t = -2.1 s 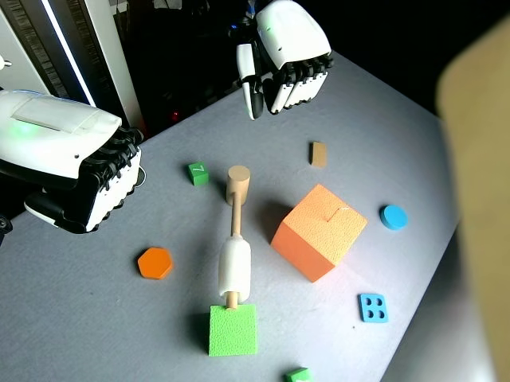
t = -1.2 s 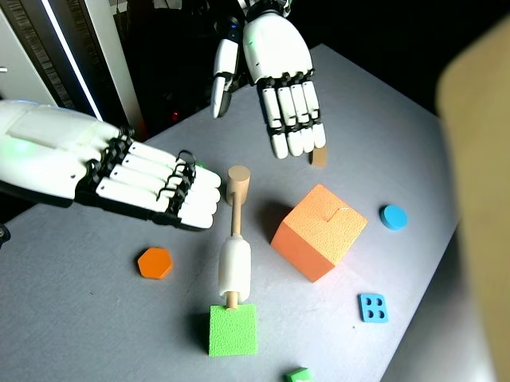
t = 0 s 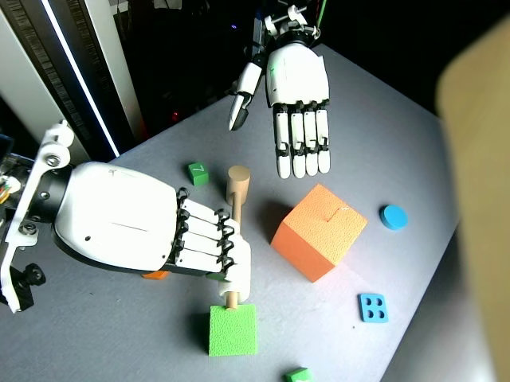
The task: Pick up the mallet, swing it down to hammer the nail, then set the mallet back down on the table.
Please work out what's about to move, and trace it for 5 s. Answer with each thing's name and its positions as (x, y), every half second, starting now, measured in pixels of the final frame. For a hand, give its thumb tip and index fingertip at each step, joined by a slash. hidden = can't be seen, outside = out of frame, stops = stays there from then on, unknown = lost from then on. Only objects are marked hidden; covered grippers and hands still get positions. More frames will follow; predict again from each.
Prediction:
wooden mallet with white grip: (235, 238) (235, 238) (235, 238) (235, 238) (235, 238) (235, 238) (235, 238) (234, 238) (233, 238) (230, 239) (223, 240)
left robot hand: (167, 211)/(236, 228) (187, 219)/(252, 230) (203, 227)/(267, 236) (210, 234)/(271, 243) (217, 240)/(275, 250) (220, 244)/(277, 253) (221, 244)/(278, 251) (220, 244)/(278, 251) (221, 244)/(268, 253) (218, 245)/(251, 251) (211, 245)/(231, 250)
right robot hand: (233, 129)/(284, 176) (235, 141)/(287, 189) (240, 148)/(292, 197) (247, 151)/(300, 199) (253, 154)/(309, 201) (253, 161)/(311, 209) (253, 165)/(311, 212) stops

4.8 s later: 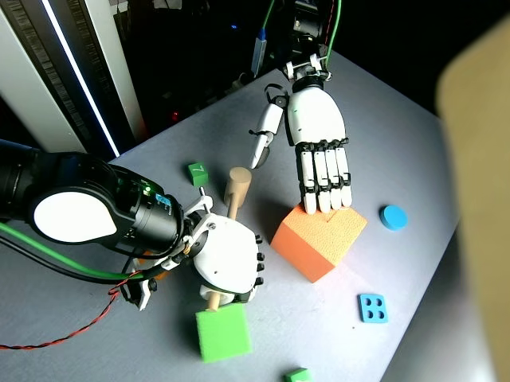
wooden mallet with white grip: (226, 240) (219, 241) (210, 242) (201, 243) (181, 284) (237, 260) (280, 233) (310, 235) (323, 240) (322, 242) (313, 250)
left robot hand: (214, 245)/(234, 250) (207, 244)/(226, 250) (197, 243)/(216, 251) (184, 244)/(205, 252) (158, 277)/(185, 293) (211, 255)/(243, 271) (255, 227)/(285, 242) (285, 229)/(315, 244) (298, 233)/(327, 248) (297, 235)/(326, 250) (289, 243)/(317, 258)
right robot hand: (253, 167)/(310, 213) (253, 167)/(310, 213) (253, 167)/(310, 213) (253, 167)/(311, 213) (255, 167)/(312, 213) (255, 167)/(312, 213) (255, 167)/(312, 213) (255, 167)/(312, 213) (256, 168)/(313, 214) (261, 168)/(319, 214) (264, 166)/(321, 212)

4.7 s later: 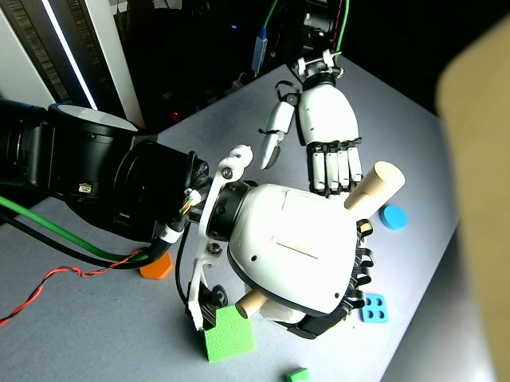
wooden mallet with white grip: (321, 242) (308, 256) (295, 270) (305, 275) (296, 262) (278, 264) (232, 258) (190, 246) (204, 233) (213, 227) (217, 232)
left robot hand: (296, 235)/(325, 250) (285, 248)/(312, 263) (273, 261)/(299, 277) (280, 266)/(308, 283) (274, 253)/(300, 269) (255, 255)/(282, 271) (209, 248)/(238, 265) (169, 237)/(198, 254) (186, 227)/(212, 240) (197, 221)/(224, 233) (198, 223)/(233, 235)
right robot hand: (264, 168)/(321, 214) (265, 165)/(321, 211) (266, 162)/(321, 208) (264, 163)/(321, 208) (264, 163)/(321, 208) (264, 164)/(321, 208) (264, 164)/(321, 208) (264, 164)/(321, 208) (264, 163)/(322, 211) (264, 159)/(322, 209) (263, 152)/(322, 204)

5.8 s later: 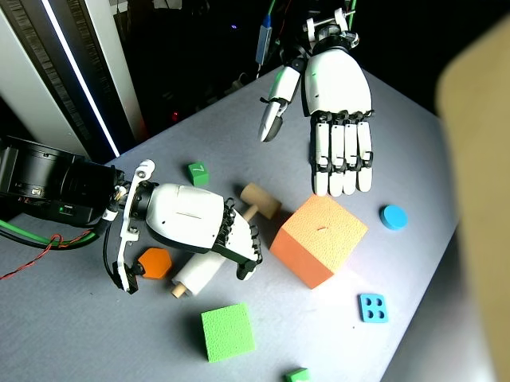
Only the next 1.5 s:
left robot hand: (199, 227)/(249, 239) (177, 213)/(246, 235) (149, 207)/(217, 223) (121, 201)/(187, 210)
right robot hand: (263, 140)/(321, 194) (260, 139)/(315, 193) (253, 136)/(300, 174) (247, 133)/(286, 154)

